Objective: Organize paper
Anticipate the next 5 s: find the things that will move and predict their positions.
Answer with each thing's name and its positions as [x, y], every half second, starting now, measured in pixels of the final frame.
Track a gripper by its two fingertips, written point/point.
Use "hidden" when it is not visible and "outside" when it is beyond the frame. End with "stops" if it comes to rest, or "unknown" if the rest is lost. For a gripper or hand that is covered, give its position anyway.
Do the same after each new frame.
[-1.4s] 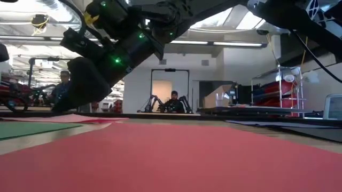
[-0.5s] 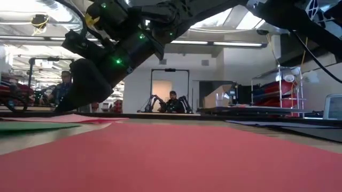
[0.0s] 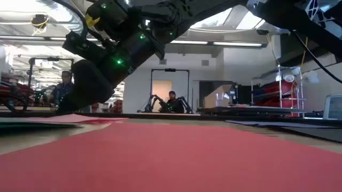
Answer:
right gripper: [56, 113]/[58, 114] [66, 117]/[68, 118] [76, 121]/[78, 122] [81, 124]/[84, 125] [79, 125]/[81, 126] [83, 125]/[86, 126] [103, 118]/[106, 119] [183, 32]/[186, 33] outside outside outside

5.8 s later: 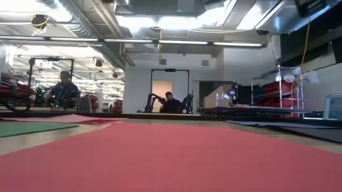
left gripper: outside outside [87, 14]/[85, 12] [87, 40]/[85, 38] [89, 58]/[88, 56] [88, 34]/[86, 31] [81, 29]/[79, 26] [81, 34]/[79, 31] [83, 35]/[81, 33] [85, 36]/[84, 34] [86, 38]/[85, 35]
right gripper: outside outside [291, 14]/[292, 17] [294, 29]/[295, 32] [311, 38]/[313, 40] [315, 37]/[317, 39] [313, 36]/[315, 38] [309, 38]/[312, 40] [306, 38]/[308, 40] [303, 38]/[305, 40] [294, 42]/[296, 44]

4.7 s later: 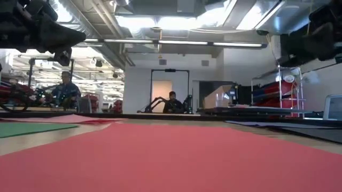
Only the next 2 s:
right gripper: [301, 38]/[304, 41] [289, 44]/[291, 47] [278, 51]/[279, 53] [275, 52]/[276, 54] [275, 52]/[276, 54]

